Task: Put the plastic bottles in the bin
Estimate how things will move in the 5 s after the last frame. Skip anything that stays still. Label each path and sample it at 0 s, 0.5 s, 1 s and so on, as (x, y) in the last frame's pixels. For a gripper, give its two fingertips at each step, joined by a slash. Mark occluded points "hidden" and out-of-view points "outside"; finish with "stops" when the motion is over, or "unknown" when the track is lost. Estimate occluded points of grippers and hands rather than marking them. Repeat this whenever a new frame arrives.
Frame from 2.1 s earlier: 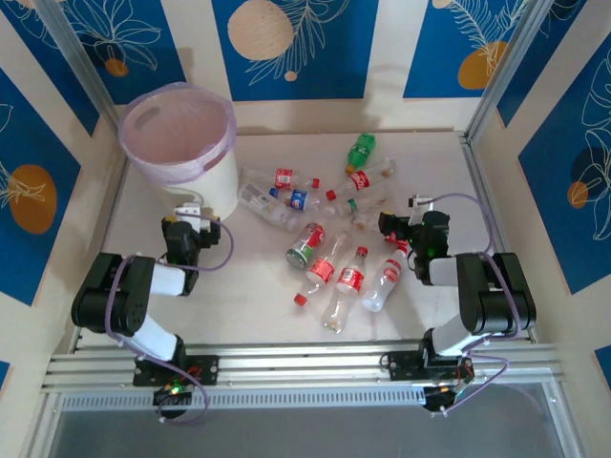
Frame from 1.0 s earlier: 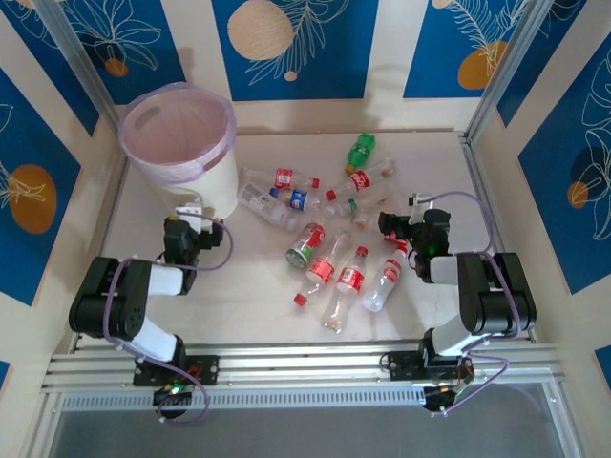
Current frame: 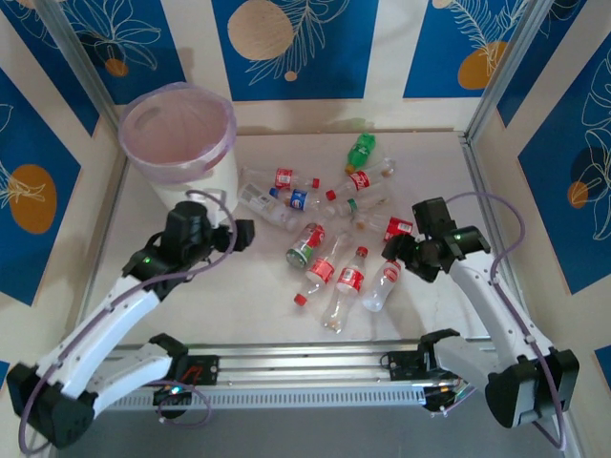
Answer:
frosted bottle with red label: (385, 281) (385, 281) (387, 281) (369, 260) (350, 238) (343, 235) (344, 234) (340, 226) (308, 170) (203, 87) (173, 100)
robot's left gripper: (214, 219)/(247, 222) (272, 236)/(299, 241) (285, 237)/(311, 241) (305, 236)/(329, 240) (331, 248)/(351, 250) (340, 248)/(353, 248) (342, 248)/(352, 248) (339, 250)/(347, 250) (319, 186)/(327, 187) (202, 104)/(213, 102) (174, 119)/(185, 118)
robot's right gripper: (392, 256)/(416, 269) (384, 261)/(404, 277) (384, 266)/(400, 279) (379, 248)/(392, 256) (341, 224)/(354, 230) (337, 220)/(349, 226) (334, 219)/(356, 231) (354, 204)/(379, 220) (366, 209)/(390, 226) (364, 217)/(389, 232) (364, 223)/(390, 238)

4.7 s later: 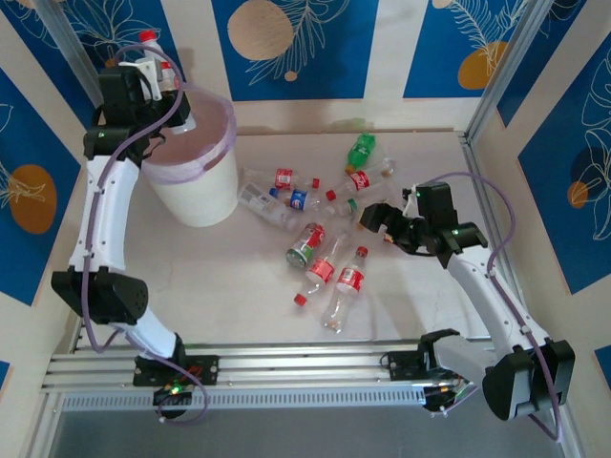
frosted bottle with red label: (167, 82) (178, 112) (182, 122) hidden hidden hidden hidden hidden hidden hidden hidden
clear cola bottle with red cap: (346, 291) (346, 291) (346, 291) (346, 291) (346, 291) (346, 292) (348, 294) (349, 295) (352, 286) (345, 263) (329, 252)
robot's left gripper: (172, 103)/(184, 100) (176, 130)/(187, 130) (180, 146)/(191, 145) (180, 151)/(202, 151) (177, 151)/(207, 151) (161, 122)/(195, 123) (156, 131)/(193, 132) (238, 226)/(266, 231) (256, 242)/(282, 245) (287, 255)/(312, 261) (317, 253)/(337, 260)
robot's right gripper: (364, 221)/(389, 235) (364, 225)/(390, 240) (364, 227)/(390, 242) (364, 228)/(390, 242) (365, 229)/(391, 243) (364, 250)/(390, 261) (347, 270)/(374, 280) (345, 274)/(368, 283) (352, 257)/(373, 267) (351, 243)/(369, 253) (325, 226)/(341, 234)

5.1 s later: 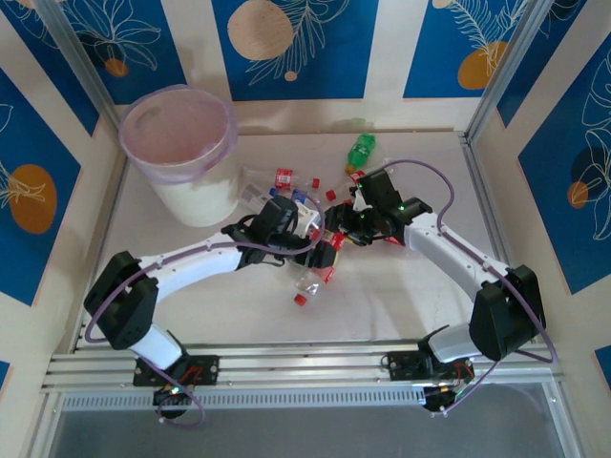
clear cola bottle with red cap: (326, 250) (326, 247) (316, 207) (287, 159) (180, 82) (175, 95) (184, 121) (190, 141) (193, 156) (194, 163) hidden
robot's left gripper: (319, 253)/(336, 258) (322, 251)/(334, 255) (321, 250)/(333, 253) (288, 150)/(301, 153) (175, 80)/(190, 78) (168, 119)/(183, 119) (180, 145)/(193, 145) (175, 144)/(201, 145) (174, 143)/(203, 143) (154, 106)/(190, 107) (202, 146)/(239, 155)
robot's right gripper: (324, 226)/(341, 234) (322, 223)/(350, 236) (346, 203)/(373, 219) (366, 208)/(391, 226) (365, 213)/(391, 230) (366, 216)/(391, 232) (366, 219)/(391, 235) (366, 221)/(391, 237) (366, 222)/(392, 237) (374, 225)/(404, 238) (339, 238)/(363, 248)

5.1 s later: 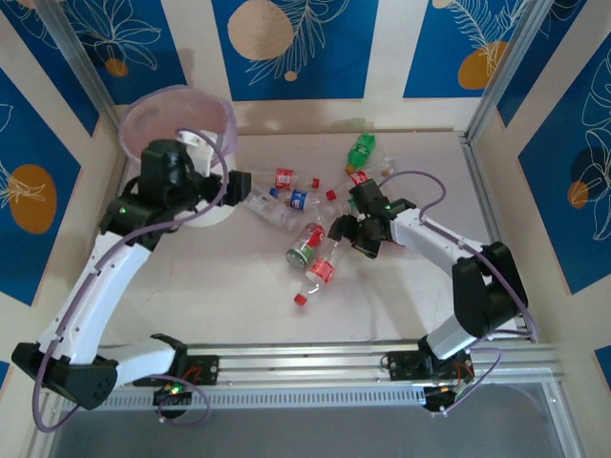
clear cola bottle with red cap: (324, 267) (324, 268) (328, 271) (330, 266) (326, 260) (325, 258) (327, 230) (329, 196) (307, 146) (207, 84) (168, 106)
robot's left gripper: (210, 166)/(246, 175) (246, 244)/(277, 250) (257, 269)/(287, 272) (273, 262)/(302, 265) (304, 256)/(328, 261) (317, 262)/(333, 264) (320, 259)/(333, 261) (320, 256)/(333, 258) (308, 140)/(321, 145) (182, 88)/(198, 86) (169, 122)/(184, 121)
robot's right gripper: (336, 239)/(359, 249) (331, 245)/(353, 256) (332, 246)/(353, 256) (334, 241)/(350, 248) (323, 228)/(338, 233) (320, 226)/(336, 232) (318, 223)/(346, 232) (349, 203)/(375, 217) (372, 209)/(396, 226) (370, 212)/(394, 228) (370, 217)/(394, 233)

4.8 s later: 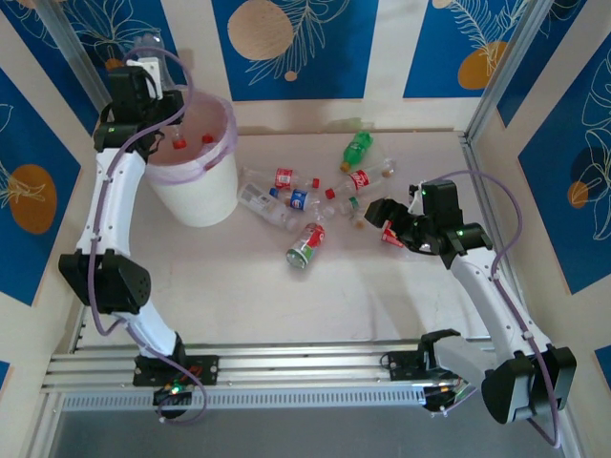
clear cola bottle with red cap: (164, 91) (173, 128) (176, 148) (177, 153) hidden hidden hidden (178, 155) stops
robot's left gripper: (159, 100)/(176, 99) (178, 150)/(192, 150) (173, 147)/(201, 147) (170, 141)/(203, 142) (142, 103)/(182, 104) (203, 167)/(241, 173) (249, 247)/(280, 249) (255, 249)/(286, 252) (282, 258)/(309, 259) (306, 257)/(326, 256) (311, 256)/(323, 256)
robot's right gripper: (370, 215)/(394, 231) (371, 218)/(395, 234) (371, 220)/(395, 236) (371, 220)/(396, 236) (367, 221)/(394, 233) (328, 218)/(352, 227) (307, 222)/(331, 231) (308, 225)/(326, 232) (311, 225)/(328, 231) (308, 225)/(323, 231) (306, 222)/(327, 231)

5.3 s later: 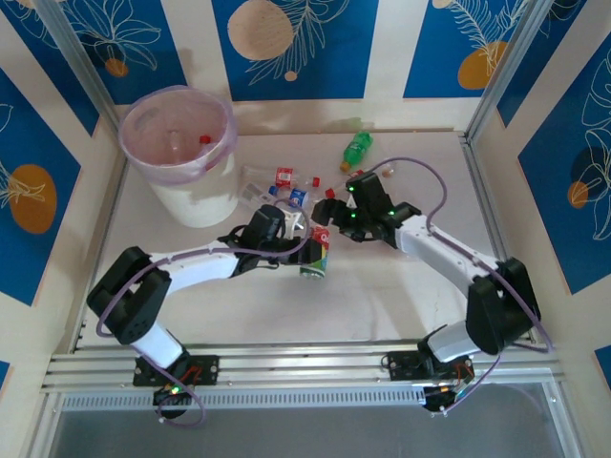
bottle with red and green label: (317, 241) (322, 186) (241, 109) (185, 95) (185, 118) (184, 135) hidden hidden hidden hidden hidden
red-label bottle with yellow cap: (390, 234) (390, 234) (390, 234) (390, 234) (390, 234) (390, 234) (390, 234) (390, 234) (389, 236) (388, 238) (381, 250)
robot's left gripper: (312, 255)/(323, 254) (323, 224)/(333, 225) (230, 100)/(243, 101) (168, 130)/(182, 128) (175, 159)/(188, 158) (171, 157)/(195, 155) (167, 157)/(200, 155) (162, 135)/(197, 133) (162, 130)/(200, 130) (225, 203)/(253, 202) (240, 209)/(266, 208)
robot's right gripper: (317, 216)/(340, 227) (362, 209)/(384, 224) (365, 214)/(386, 229) (369, 219)/(390, 233) (369, 220)/(390, 235) (369, 220)/(391, 235) (369, 220)/(391, 235) (379, 218)/(405, 229) (394, 223)/(429, 224) (377, 221)/(407, 222) (353, 260)/(385, 262)

